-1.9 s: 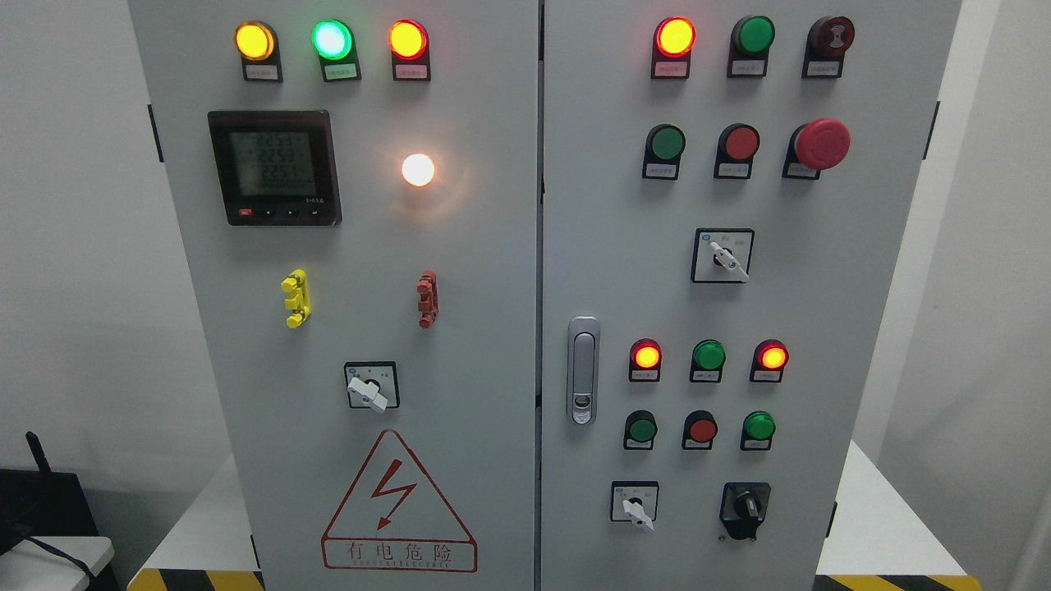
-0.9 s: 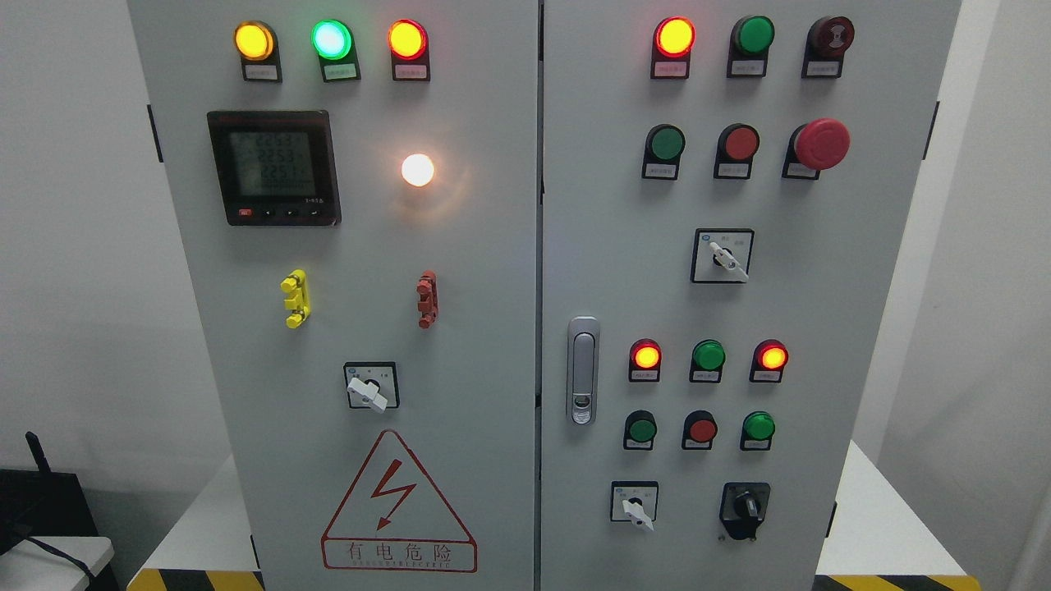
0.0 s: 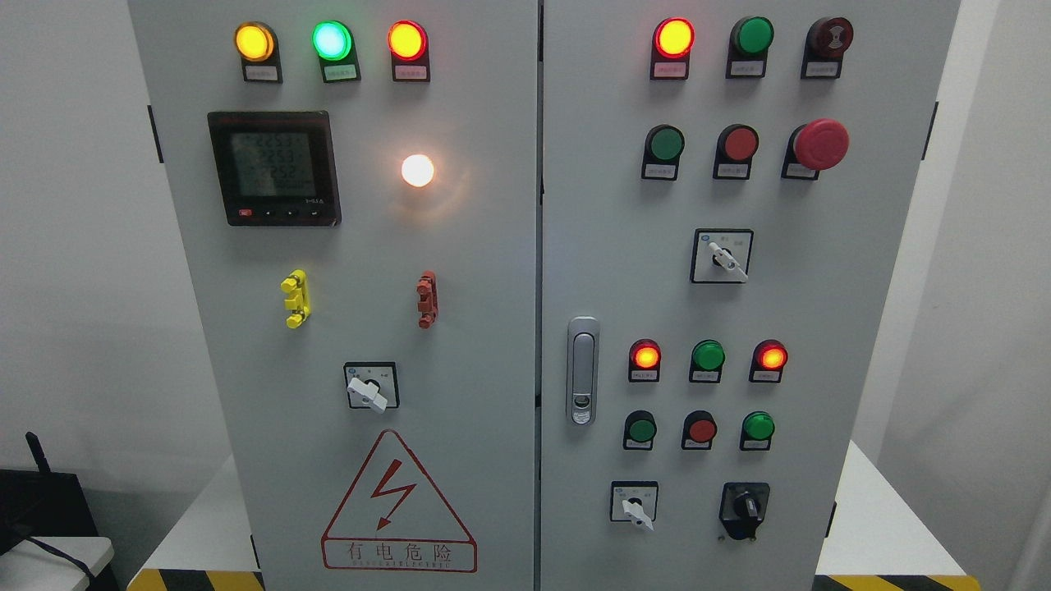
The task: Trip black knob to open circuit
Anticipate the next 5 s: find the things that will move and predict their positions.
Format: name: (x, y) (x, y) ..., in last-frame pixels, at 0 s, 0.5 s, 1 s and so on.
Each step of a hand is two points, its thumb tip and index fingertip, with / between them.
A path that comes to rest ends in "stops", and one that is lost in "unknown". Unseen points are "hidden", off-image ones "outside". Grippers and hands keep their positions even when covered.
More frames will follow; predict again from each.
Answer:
five-fingered robot hand: outside outside outside outside outside outside outside outside (755, 582)/(789, 565) (745, 566)/(778, 548) (740, 556)/(771, 542)

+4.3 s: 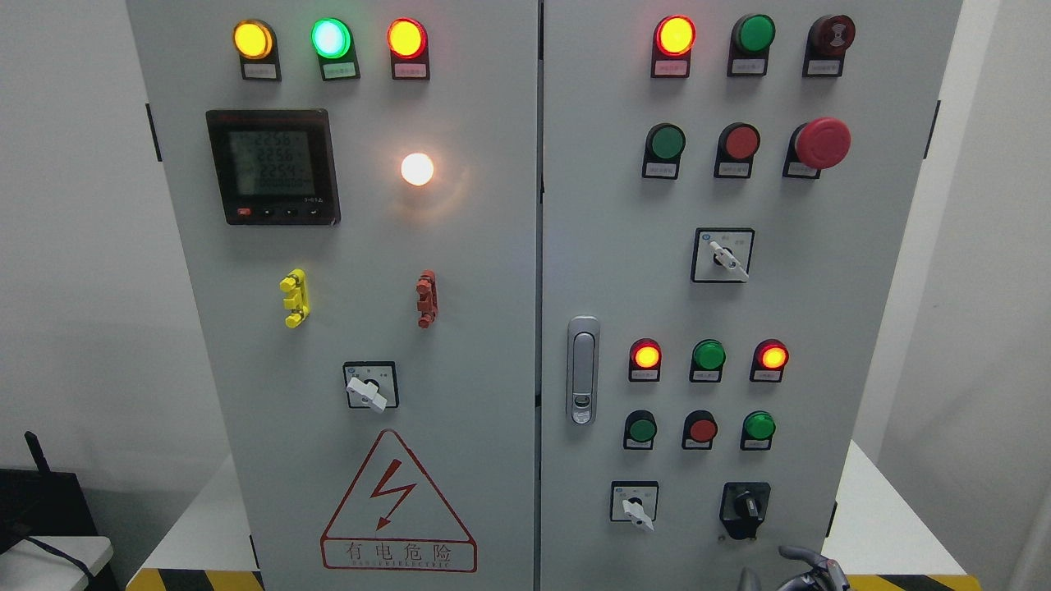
five-fingered robot hand: (747, 570)/(780, 550) (742, 560)/(773, 544) (737, 550)/(767, 538) (738, 544)/(767, 533) (744, 542)/(772, 532) (743, 539)/(771, 531) (736, 535)/(763, 527) (732, 530)/(758, 524) (729, 530)/(757, 524) (733, 528)/(757, 522) (739, 527)/(757, 521)

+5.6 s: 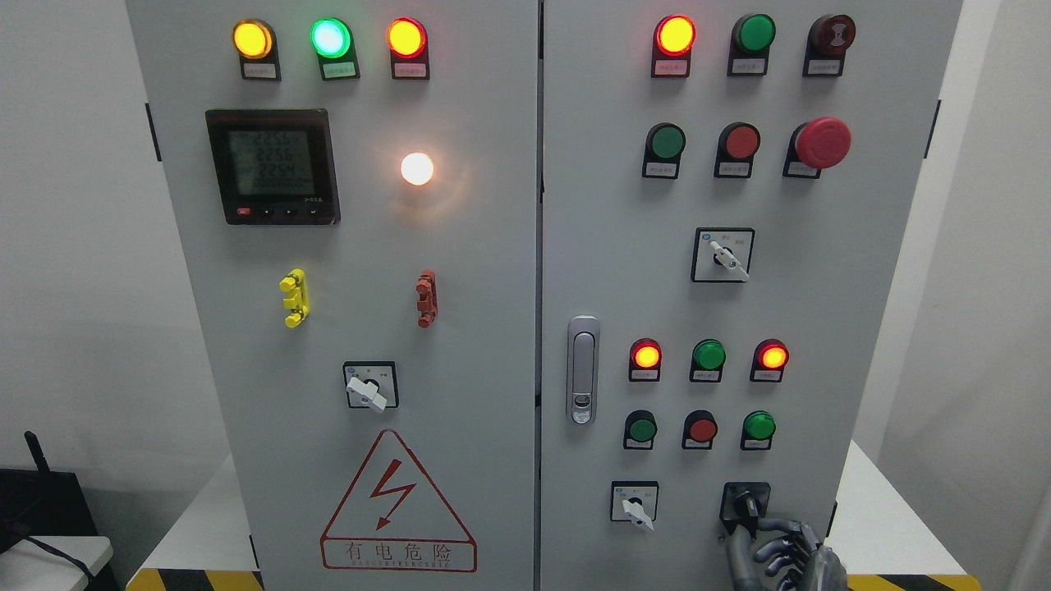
black rotary knob: (749, 511) (749, 511) (748, 511) (746, 511) (744, 510) (743, 510) (741, 509) (738, 509) (734, 508) (729, 506) (725, 505)
five-fingered robot hand: (741, 527)/(757, 524) (741, 527)/(757, 524) (739, 526)/(756, 524) (736, 525)/(754, 525) (735, 524)/(753, 525) (733, 521)/(751, 523) (731, 519)/(749, 522) (729, 519)/(747, 522) (724, 519)/(742, 521) (719, 517)/(737, 520) (715, 516)/(734, 519)

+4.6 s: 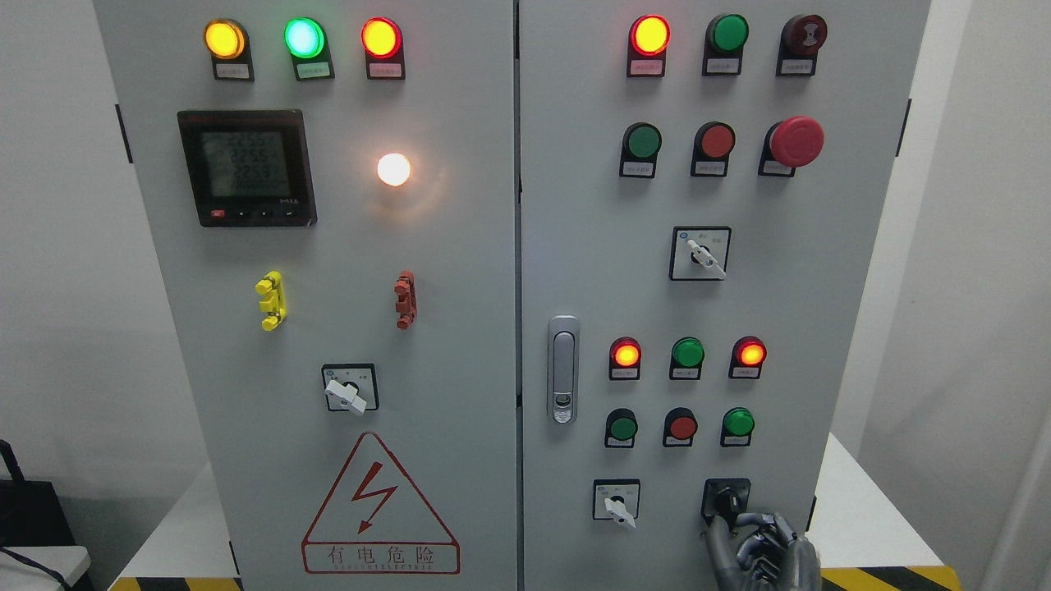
robot's right hand: (716, 548) (714, 548) (710, 546) (708, 545) (706, 543) (705, 543) (703, 541) stops

